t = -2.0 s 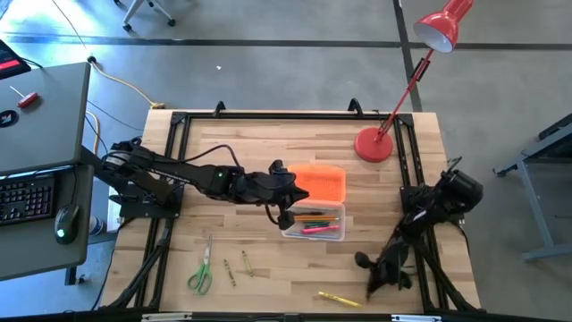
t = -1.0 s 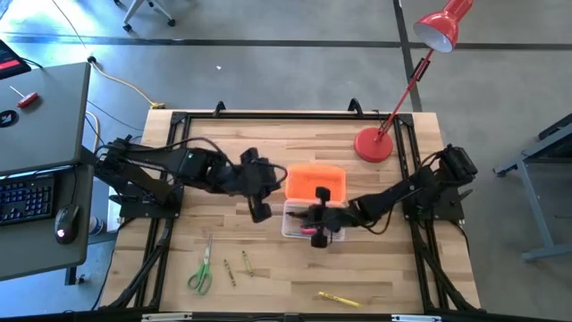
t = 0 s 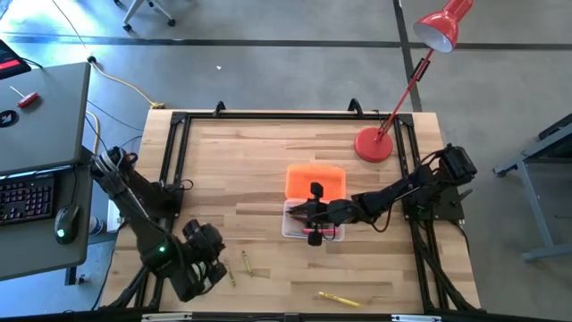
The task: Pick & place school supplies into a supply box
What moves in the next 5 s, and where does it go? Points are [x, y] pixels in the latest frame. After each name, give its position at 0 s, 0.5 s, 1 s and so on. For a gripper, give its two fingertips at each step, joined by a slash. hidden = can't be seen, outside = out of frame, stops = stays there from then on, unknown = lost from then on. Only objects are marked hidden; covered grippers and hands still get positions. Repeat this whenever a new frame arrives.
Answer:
robot's left gripper: [224, 245]/[225, 248] [232, 253]/[233, 255] [245, 250]/[245, 253] [253, 253]/[249, 262] [253, 266]/[247, 274] [253, 263]/[248, 270] [257, 261]/[251, 269] [256, 265]/[255, 265] [292, 254]/[291, 255] [312, 218]/[311, 221] [314, 209]/[314, 216]
robot's right gripper: [290, 216]/[291, 211] [290, 226]/[290, 219] [290, 231]/[290, 225] [291, 231]/[291, 225] [292, 231]/[292, 225] [292, 231]/[292, 225] [292, 231]/[292, 225] [292, 231]/[292, 225] [301, 244]/[300, 237] [314, 249]/[314, 242] [321, 263]/[320, 256]

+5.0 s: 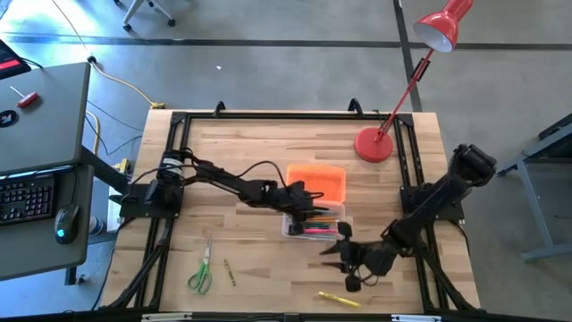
yellow pen: [340, 300] [340, 300] [340, 300] [339, 300] [338, 301] [340, 303] [340, 303] hidden [310, 226] [310, 219] [309, 217]
robot's left gripper: [314, 209]/[314, 216] [322, 208]/[322, 217] [321, 214]/[320, 223] [320, 199]/[319, 210] [293, 208]/[293, 221] [269, 216]/[274, 228] [258, 237]/[263, 250] [258, 234]/[263, 248] [257, 240]/[262, 253] [247, 258]/[251, 272] [235, 263]/[241, 275]
robot's right gripper: [321, 263]/[320, 256] [334, 307]/[332, 300] [336, 303]/[335, 296] [335, 304]/[335, 297] [336, 306]/[336, 299] [340, 307]/[340, 300] [335, 299]/[334, 293] [325, 284]/[325, 283] [301, 229]/[301, 229] [307, 220]/[307, 217] [300, 221]/[301, 216]

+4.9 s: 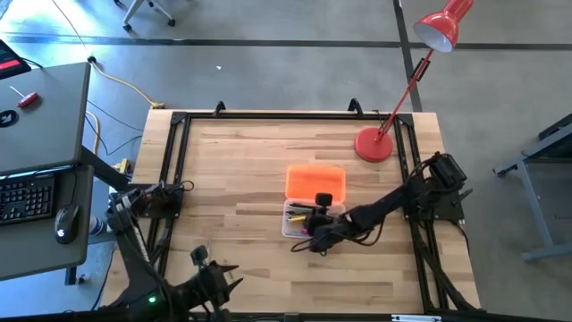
green crayon: [230, 273] [230, 273] [230, 273] [230, 273] [230, 273] [230, 273] [230, 273] [230, 273] [230, 273] [238, 271] [241, 270]
robot's left gripper: [238, 265]/[243, 277] [220, 234]/[225, 246] [222, 253]/[222, 264] [230, 264]/[225, 274] [242, 254]/[239, 264] [244, 246]/[243, 256] [242, 244]/[241, 254] [229, 268]/[223, 277] [233, 269]/[226, 276] [243, 265]/[238, 274] [247, 270]/[241, 278]
robot's right gripper: [303, 219]/[304, 214] [299, 230]/[299, 224] [298, 239]/[298, 232] stops

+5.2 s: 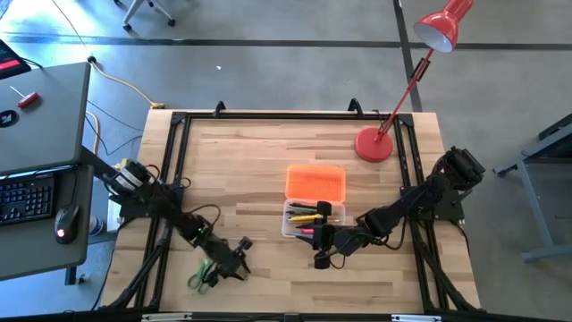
green crayon: [242, 270] [243, 269] [244, 269] hidden hidden [308, 217] [307, 218] stops
robot's left gripper: [249, 270]/[242, 278] [250, 268]/[243, 275] [249, 273]/[248, 274] [274, 263]/[273, 265] [302, 235]/[301, 237] [309, 217]/[309, 221] [310, 213]/[310, 218] [254, 206]/[254, 207] [203, 241]/[204, 244] [189, 277]/[190, 279] [194, 276]/[195, 277]
robot's right gripper: [297, 236]/[297, 230] [297, 236]/[297, 230] [297, 236]/[297, 230] [297, 236]/[297, 229] [297, 236]/[297, 229] [297, 234]/[297, 228] [298, 238]/[298, 232] [295, 254]/[294, 247] [293, 247]/[292, 240] stops

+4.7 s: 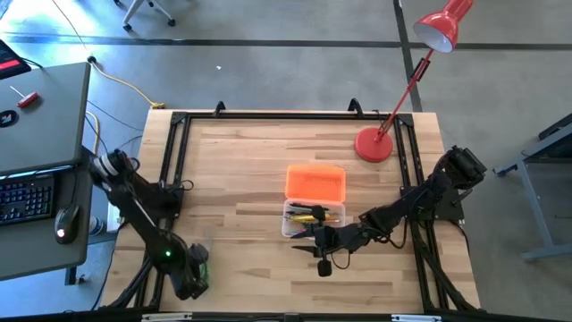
green-handled scissors: [202, 269] [200, 268] [229, 245] [236, 235] [243, 224] stops
robot's left gripper: [190, 279]/[192, 281] [196, 275]/[197, 275] [219, 268]/[219, 268] [251, 245]/[252, 247] [261, 202]/[264, 209] [258, 206]/[260, 211] [263, 207]/[265, 213] [262, 217]/[263, 223] [264, 216]/[266, 222] [265, 212]/[267, 219] [260, 209]/[262, 215]

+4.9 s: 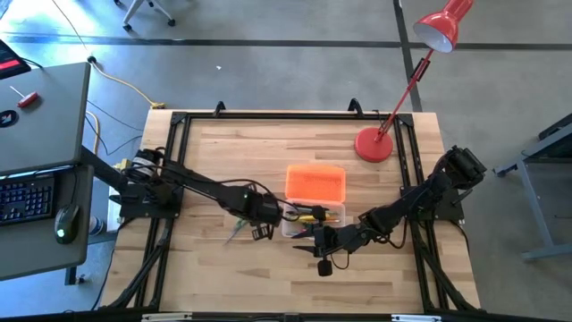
green-handled scissors: [244, 224] [247, 223] [250, 222] [258, 222] [286, 224] [316, 221] [327, 213] [328, 216] [329, 219] stops
robot's left gripper: [260, 208]/[262, 214] [261, 210]/[263, 216] [264, 214]/[266, 219] [270, 222]/[270, 223] [309, 224]/[309, 224] [326, 227]/[326, 228] [344, 214]/[344, 215] [346, 206]/[346, 208] [345, 208]/[345, 211] [340, 202]/[339, 211] [289, 166]/[290, 173]
robot's right gripper: [294, 247]/[293, 240] [294, 247]/[293, 240] [294, 247]/[293, 240] [306, 251]/[304, 244] [324, 249]/[324, 242] [324, 249]/[324, 242] [324, 249]/[324, 241] [345, 236]/[346, 229] [351, 235]/[353, 228] stops

